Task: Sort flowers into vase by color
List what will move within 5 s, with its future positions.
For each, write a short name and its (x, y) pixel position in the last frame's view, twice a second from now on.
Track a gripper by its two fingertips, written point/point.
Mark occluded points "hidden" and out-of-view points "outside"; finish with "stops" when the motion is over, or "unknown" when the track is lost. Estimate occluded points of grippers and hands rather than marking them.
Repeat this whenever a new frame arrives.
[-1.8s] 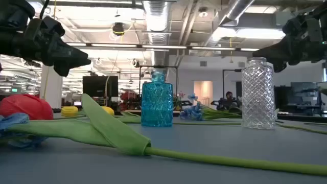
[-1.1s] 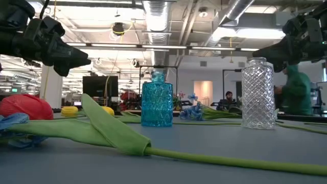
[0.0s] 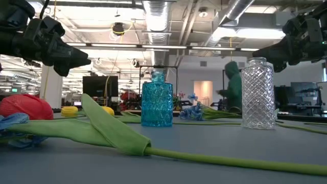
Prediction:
blue flower bunch: (205, 112) (205, 112) (205, 112) (205, 112) (205, 112) (205, 112) (205, 112) (205, 112) (204, 112) (196, 79) (188, 24)
robot's left gripper: (90, 62)/(87, 58) (90, 62)/(87, 58) (90, 62)/(87, 58) (93, 54)/(92, 49) (96, 57)/(95, 52) (97, 62)/(96, 59) (97, 65)/(96, 61) (96, 67)/(95, 63) stops
robot's right gripper: (253, 54)/(252, 56) (253, 54)/(252, 56) (253, 54)/(252, 56) (250, 56)/(249, 57) (249, 46)/(249, 47) (233, 56)/(233, 56) (226, 86)/(228, 86) (232, 115)/(234, 114) (232, 125)/(233, 123) (212, 94)/(212, 94) (188, 29)/(189, 30)

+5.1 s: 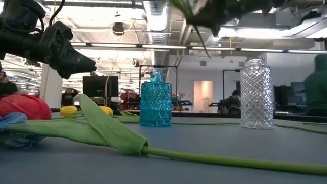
blue flower bunch: (187, 11) hidden (150, 6) (151, 21) (147, 21) (146, 15) (141, 16) (135, 30) stops
robot's left gripper: (96, 68)/(95, 65) (95, 69)/(94, 63) (87, 67)/(84, 60) (87, 49)/(83, 41) (86, 55)/(82, 47) (86, 59)/(82, 51) (86, 61)/(83, 53) (85, 63)/(82, 56) (79, 63)/(72, 55) (40, 37)/(18, 21) outside
robot's right gripper: (184, 14)/(184, 16) outside outside outside (141, 13)/(141, 15) (143, 22)/(144, 24) (144, 33)/(145, 37) (156, 44)/(159, 53) (180, 24)/(181, 37) outside/(202, 10) outside

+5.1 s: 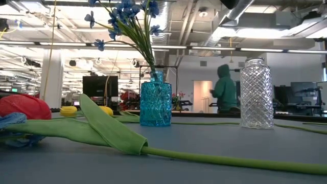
red tulip: (110, 133) (110, 133) (110, 134) (118, 135) (143, 136) (154, 139) stops
robot's right gripper: outside outside outside outside/(173, 1) outside outside outside outside outside outside outside

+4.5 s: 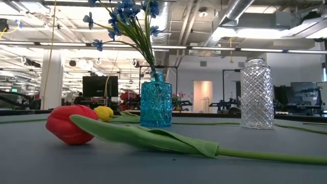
blue flower bunch: (135, 30) (135, 30) (135, 30) (135, 30) (135, 30) (134, 30) (137, 33) (140, 34) stops
blue flower bunch: hidden hidden hidden hidden (163, 18) (164, 24) (163, 24) (164, 24) (167, 24) (165, 24) (162, 26)
robot's right gripper: outside outside outside outside outside (162, 16)/(163, 18) (159, 32)/(160, 33) (159, 27)/(160, 28) (163, 30)/(164, 31) (162, 44)/(163, 45) (158, 58)/(161, 60)

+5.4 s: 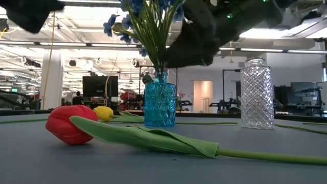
yellow tulip: (62, 114) (62, 114) (62, 114) (62, 114) (66, 107) (81, 75) (87, 67) hidden (54, 6) hidden hidden
robot's left gripper: (64, 6)/outside (92, 89)/(93, 88) (74, 108)/(81, 110) (70, 120)/(78, 120) (78, 116)/(78, 116) (80, 72)/(80, 72) (83, 67)/(83, 67) (75, 58)/(75, 58) (98, 11)/(98, 11) outside outside
robot's right gripper: (163, 60)/(169, 68) (200, 48)/(198, 60) (229, 6)/(218, 24) (238, 9)/(225, 25) (239, 6)/(227, 24) outside/(230, 14) outside/(227, 13) outside/(226, 14) outside outside outside

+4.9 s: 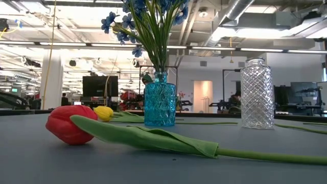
yellow tulip: hidden (95, 2) (118, 7) (186, 22) (198, 35) (180, 35) (179, 34) (178, 34) stops
robot's left gripper: outside outside outside outside (99, 24)/(95, 18) (97, 59)/(94, 52) (108, 72)/(106, 66) (127, 82)/(126, 79) (138, 90)/(137, 86) (138, 89)/(137, 86) (135, 92)/(133, 88)
robot's right gripper: outside outside outside outside outside outside outside outside (182, 2)/(182, 3) (176, 13)/(177, 15) (184, 10)/(185, 21)

